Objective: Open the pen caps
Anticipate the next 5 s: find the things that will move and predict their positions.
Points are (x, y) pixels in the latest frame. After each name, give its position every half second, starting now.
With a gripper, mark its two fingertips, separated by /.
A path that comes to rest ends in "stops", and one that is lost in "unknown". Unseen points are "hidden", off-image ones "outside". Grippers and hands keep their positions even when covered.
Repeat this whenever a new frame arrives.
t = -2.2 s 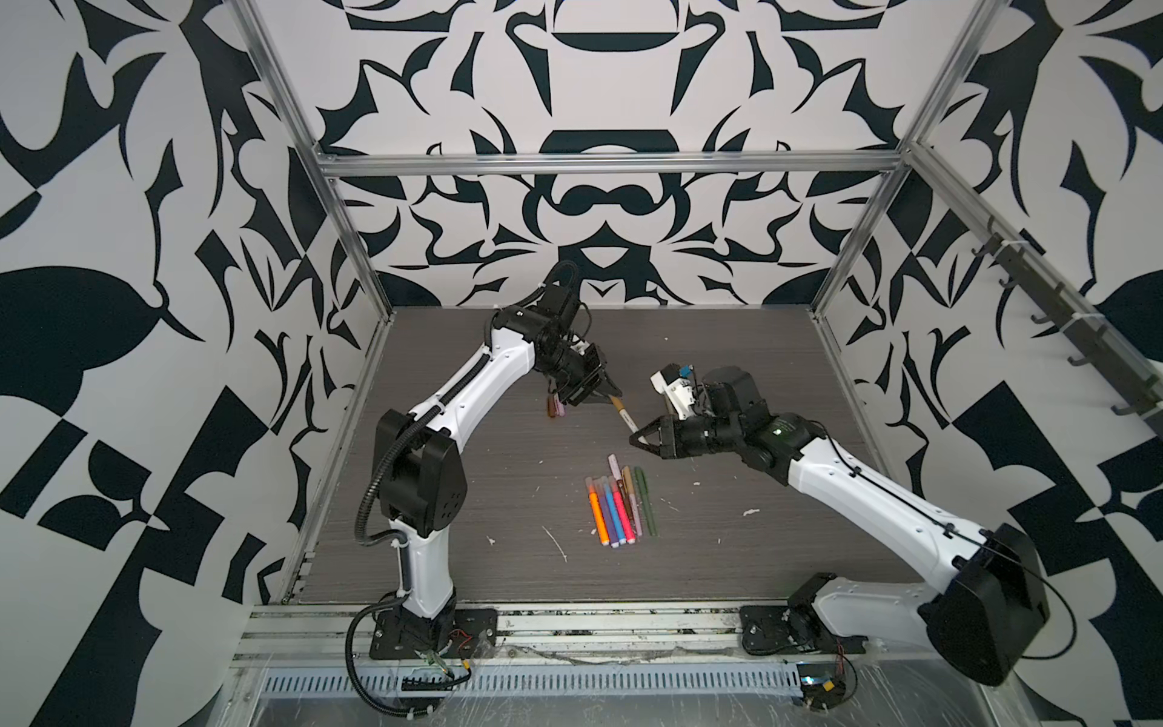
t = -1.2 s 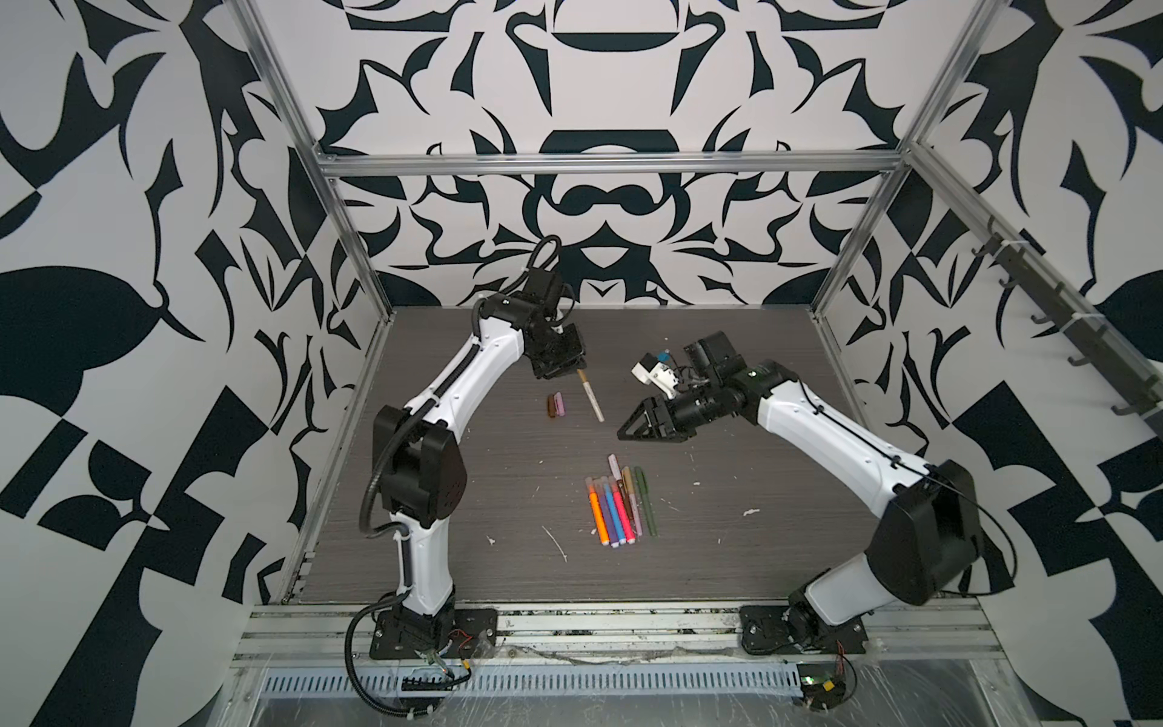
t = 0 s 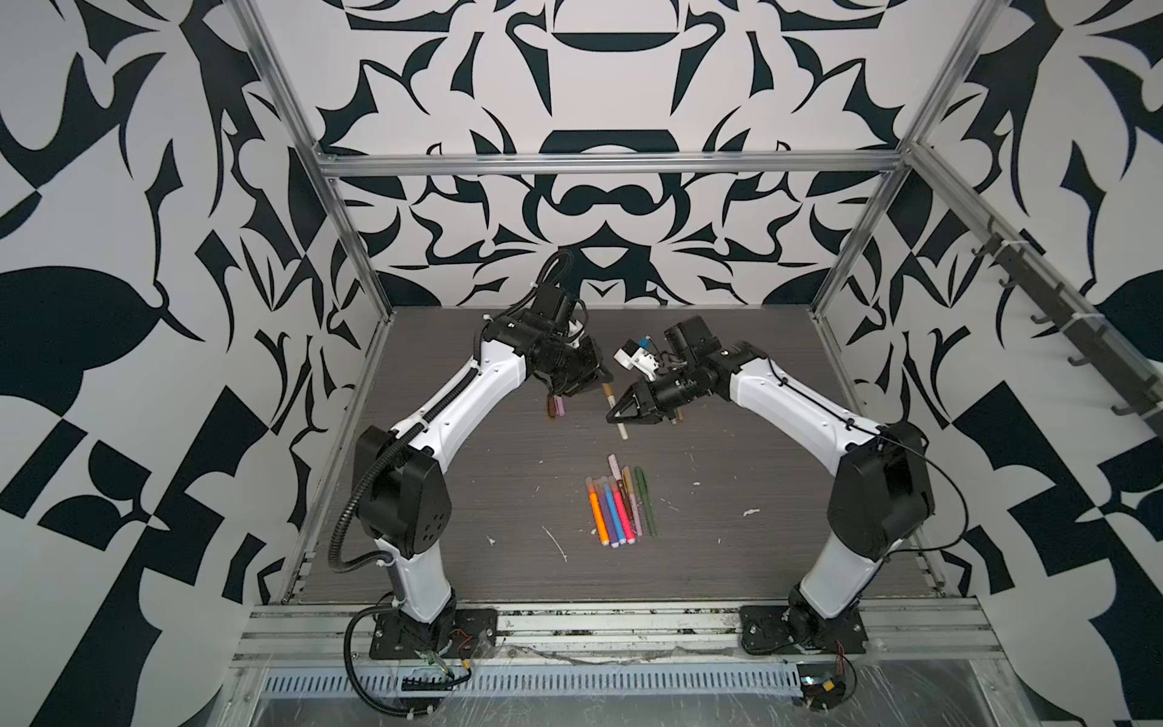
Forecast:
beige pen body: (616, 416) (612, 418) (631, 474) (651, 457) (663, 458) (667, 458) (674, 451) (681, 431) (688, 409) (688, 397) (677, 400)
ochre pen cap: (607, 391) (603, 391) (524, 335) (530, 390) (536, 403) stops
robot's left gripper: (609, 383)/(613, 380) (600, 379)/(604, 376) (528, 339)/(532, 336) (525, 389)/(529, 387) (536, 404)/(540, 402) (542, 405)/(551, 401) (540, 402)/(554, 397) (531, 398)/(547, 391) (529, 403)/(543, 394) (531, 408)/(545, 398) (533, 396)/(546, 386)
robot's right gripper: (606, 420)/(608, 421) (602, 423)/(604, 424) (620, 479)/(622, 480) (644, 461)/(648, 462) (654, 464)/(657, 465) (659, 464)/(662, 465) (663, 462)/(666, 463) (695, 415)/(699, 416) (692, 404)/(696, 405) (683, 404)/(686, 405) (680, 394)/(687, 397)

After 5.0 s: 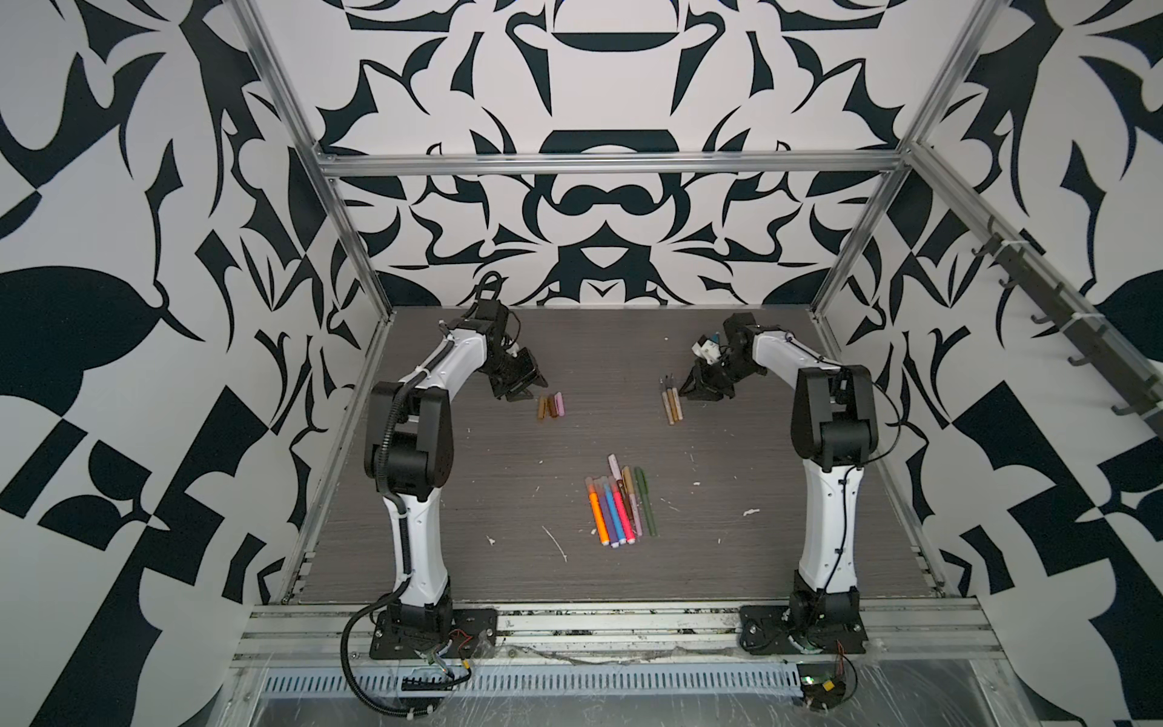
robot's left gripper: (533, 395)/(546, 385) (534, 399)/(548, 388) (534, 412)/(550, 399) (537, 411)/(552, 397) (539, 410)/(554, 396) (531, 414)/(547, 400) (558, 449)/(576, 434) (566, 465)/(586, 452) (553, 445)/(578, 429) (519, 437)/(556, 411) (496, 432)/(536, 405)
robot's right gripper: (679, 394)/(687, 397) (678, 388)/(685, 391) (687, 365)/(694, 368) (691, 378)/(698, 382) (691, 377)/(698, 381) (668, 399)/(676, 402) (648, 476)/(657, 477) (655, 529)/(666, 528) (653, 519)/(664, 519) (656, 524)/(679, 519) (647, 516)/(664, 511)

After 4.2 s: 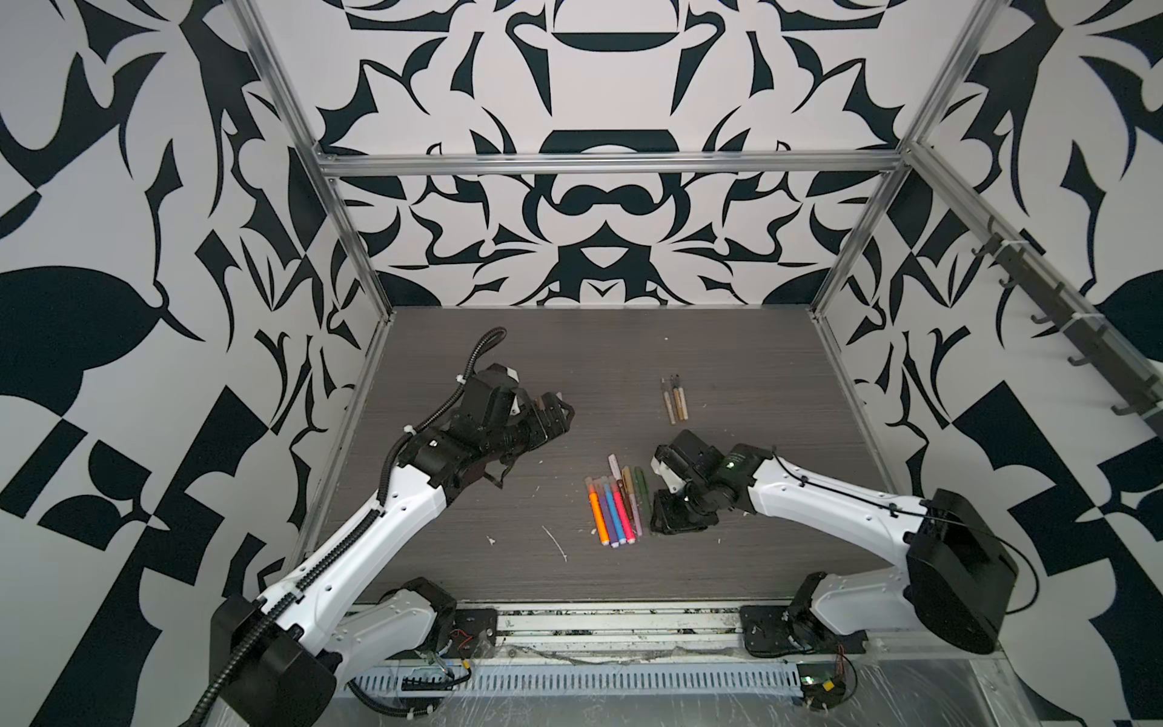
green pen body: (647, 507) (646, 507) (646, 507) (646, 507) (645, 499) (638, 476) (630, 454) (613, 441) stops
green pen cap: (640, 480) (639, 480) (638, 480) (638, 480) (635, 472) (626, 449) (616, 427) (601, 414) stops
robot's left gripper: (534, 434)/(572, 411) (510, 440)/(548, 412) (492, 414)/(535, 389) (500, 425)/(542, 400) (523, 423)/(558, 402) (555, 430)/(588, 410) (567, 424)/(598, 402) (571, 420)/(601, 400) (579, 408)/(601, 394) (586, 411)/(604, 399) (603, 404)/(607, 401)
robot's right gripper: (653, 527)/(667, 525) (657, 519)/(674, 515) (643, 518)/(657, 513) (647, 522)/(657, 519) (656, 520)/(659, 519) (635, 466)/(638, 466) (630, 468)/(633, 467) (615, 456)/(617, 456) (605, 449)/(608, 448) stops

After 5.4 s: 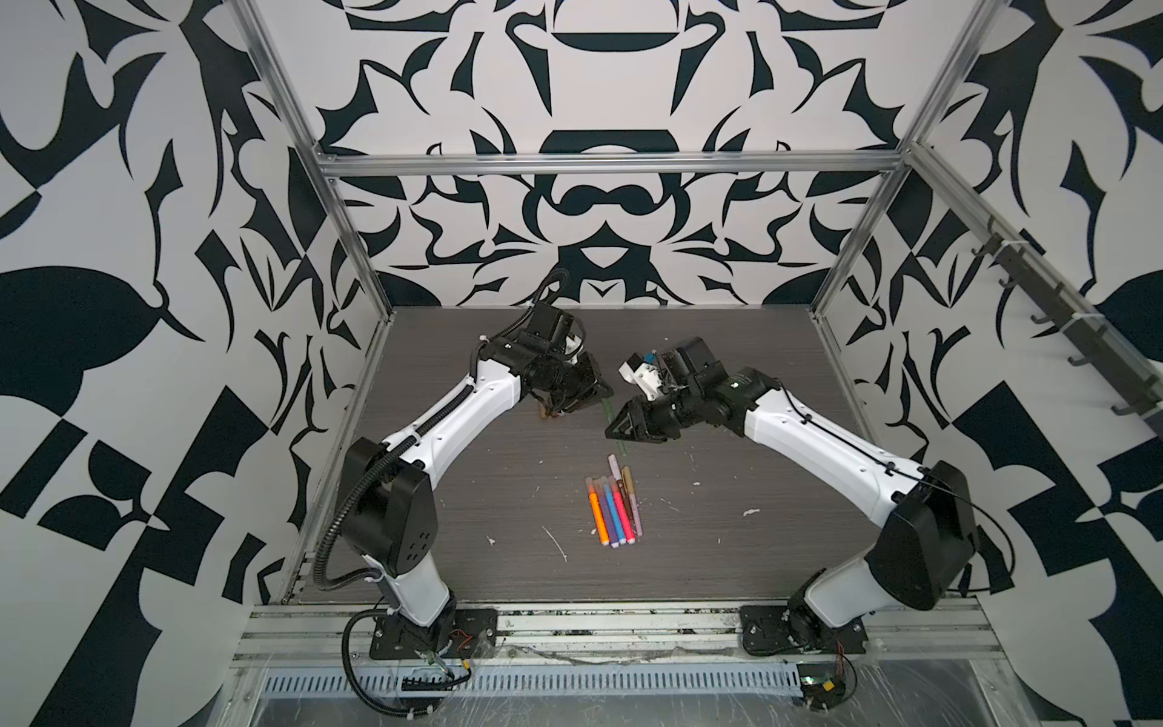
green pen body: (614, 427) (623, 440) (641, 453) (655, 462) (661, 462) (667, 462) (667, 462) (667, 462) stops
green pen cap: (605, 400) (592, 351) (546, 376) (520, 393) (526, 398) (531, 403) stops
robot's left gripper: (609, 397)/(613, 394) (591, 347)/(595, 343) (549, 364)/(553, 361) (518, 396)/(522, 393) (523, 403)/(527, 401) (531, 403)/(535, 401) (531, 403)/(540, 397) stops
robot's right gripper: (606, 434)/(616, 435) (617, 454)/(620, 454) (637, 475)/(640, 476) (653, 477)/(656, 477) (661, 478)/(664, 478) (659, 476)/(662, 476) (657, 474)/(660, 475) stops

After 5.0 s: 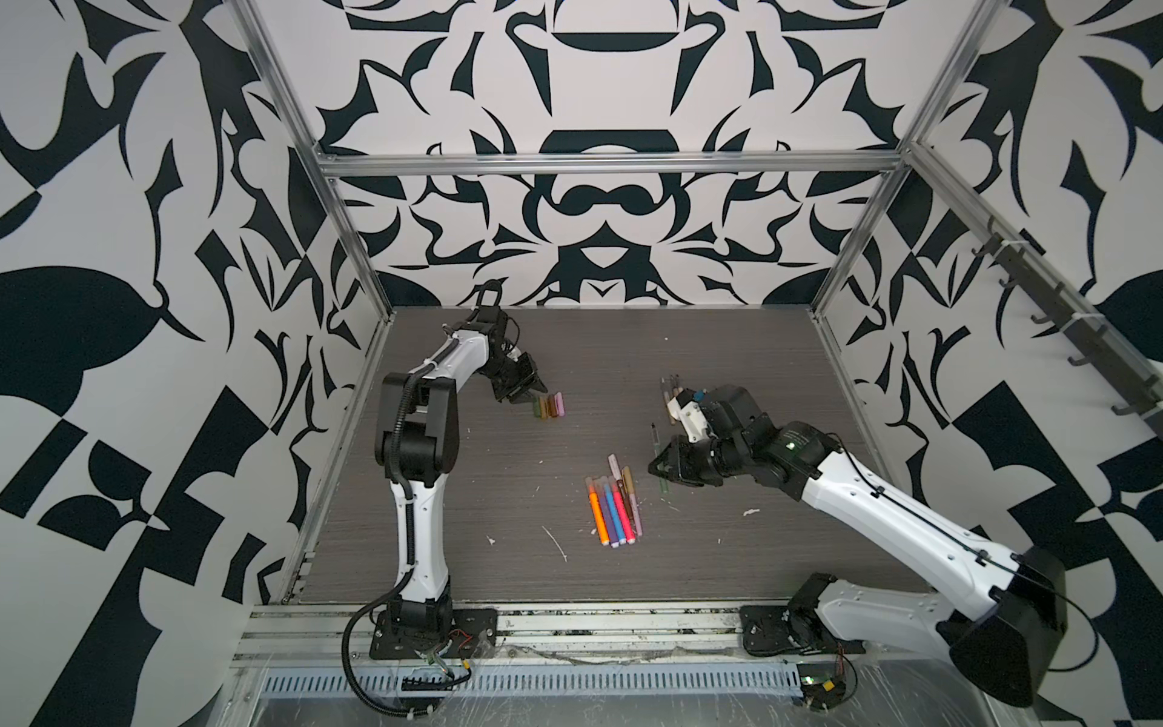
green pen body: (660, 456) (665, 442) (703, 387) (694, 391) (691, 395) stops
robot's left gripper: (536, 399)/(546, 391) (537, 399)/(547, 391) (531, 380)/(543, 368) (516, 383)/(529, 368) (515, 381)/(528, 366) (515, 379)/(528, 364) (518, 386)/(531, 371) (548, 403)/(562, 389) (552, 405)/(567, 391) (552, 406)/(567, 391) (561, 404)/(577, 389)
robot's right gripper: (650, 469)/(653, 470) (657, 455)/(660, 456) (697, 393)/(700, 394) (690, 395)/(693, 395) (687, 402)/(692, 403) (685, 397)/(692, 399) (686, 400)/(693, 402) (632, 531)/(639, 528) (635, 528)/(643, 526) (641, 522)/(647, 521) (652, 514)/(665, 512)

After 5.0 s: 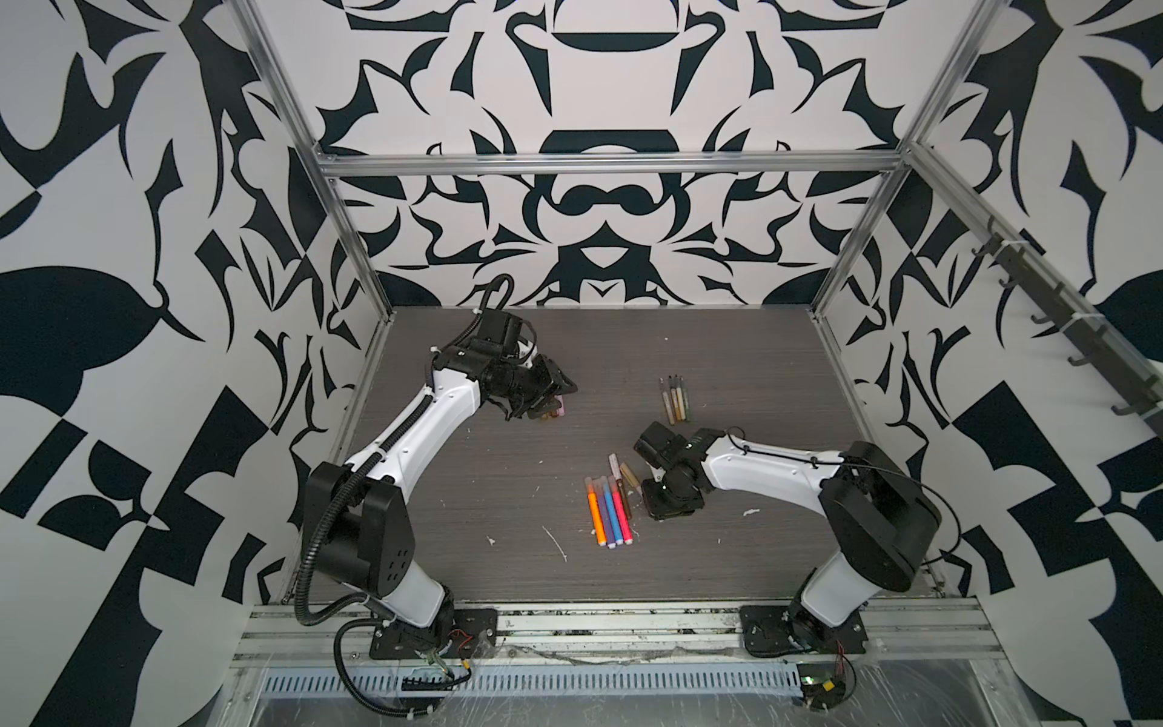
pale pink pen body: (647, 498) (647, 453) (646, 417) (641, 420) (641, 423) (645, 423) (648, 421) (649, 420) (649, 418) (654, 462) (657, 465)
tan pen cap: (629, 476) (635, 426) (639, 386) (634, 392) (632, 395) (635, 396) (637, 394) (638, 393) (638, 391) (569, 298) (546, 372)
robot's left gripper: (561, 404)/(577, 389) (575, 403)/(591, 388) (617, 401)/(636, 386) (623, 397)/(641, 384) (634, 391)/(636, 389) (635, 389)/(637, 387) (637, 387)/(640, 384) (639, 387)/(642, 384) (637, 384)/(639, 381) (572, 293)/(574, 290) (555, 370)/(558, 367)
robot's right gripper: (652, 514)/(665, 512) (658, 479)/(660, 478) (645, 435)/(647, 435) (641, 436)/(643, 436) (640, 435)/(652, 437) (639, 415)/(658, 418) (642, 421)/(655, 424) (642, 424)/(649, 426) (642, 424)/(645, 425) (651, 469)/(653, 470) (655, 473)/(658, 475)

